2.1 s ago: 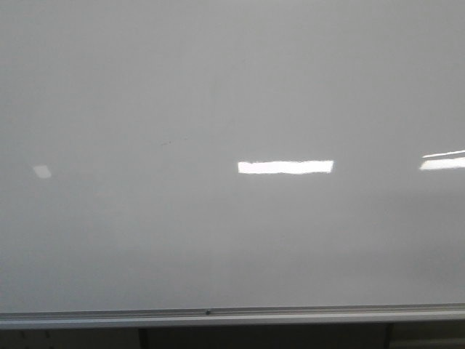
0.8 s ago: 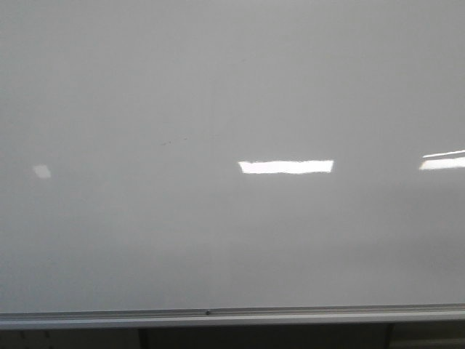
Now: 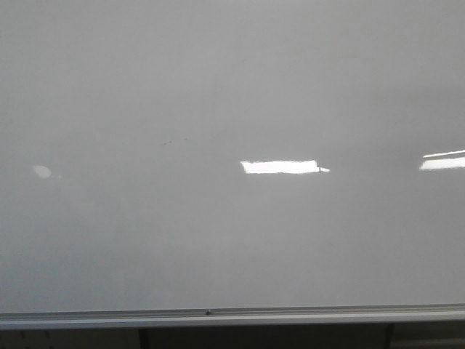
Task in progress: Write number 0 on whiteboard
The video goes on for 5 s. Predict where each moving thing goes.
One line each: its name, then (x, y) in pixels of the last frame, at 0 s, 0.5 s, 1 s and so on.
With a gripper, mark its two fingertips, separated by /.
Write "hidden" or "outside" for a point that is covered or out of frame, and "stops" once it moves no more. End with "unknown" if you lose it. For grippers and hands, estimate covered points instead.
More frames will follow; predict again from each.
white marker wrapped in tape: hidden hidden hidden hidden hidden hidden (1, 71) (78, 91) (137, 83) (140, 77) (157, 73)
left gripper: outside outside outside outside outside outside outside (61, 125)/(67, 157) (125, 156)/(119, 178) (128, 152)/(121, 176) (130, 149)/(124, 173)
right gripper: outside outside outside outside outside outside outside outside outside (216, 0)/(225, 19) (212, 0)/(219, 9)

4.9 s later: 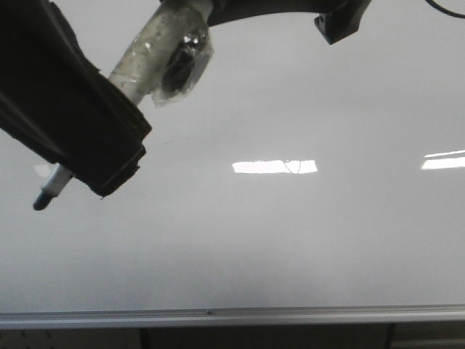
white marker wrapped in tape: (142, 73) (267, 71) (393, 69) (392, 43) (359, 11) (346, 12) (340, 25) (357, 43) (371, 41) (361, 27) (336, 15)
left gripper: (131, 149)/(124, 173) (126, 147)/(127, 171) (121, 146)/(131, 169) (124, 148)/(129, 170) (130, 151)/(124, 171) stops
right gripper: (200, 0)/(207, 9) (302, 1)/(311, 11) (404, 3)/(415, 14) outside outside outside outside (355, 13)/(365, 20) (360, 6)/(370, 10) outside outside

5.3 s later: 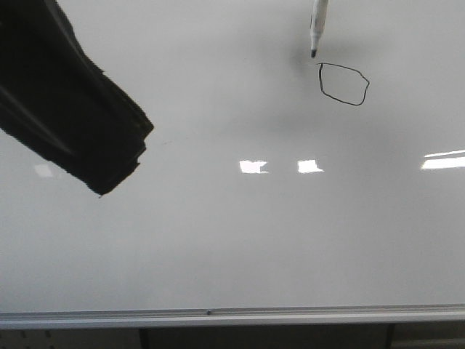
white marker wrapped in tape: (320, 7) (272, 7) (224, 7) (178, 4) (175, 21) (173, 33) hidden hidden hidden hidden hidden
left gripper: (131, 151)/(124, 171) (169, 97)/(166, 114) (207, 43)/(208, 57) (236, 0)/(242, 2) (201, 43)/(200, 55) (174, 76)/(167, 96) outside outside outside outside outside

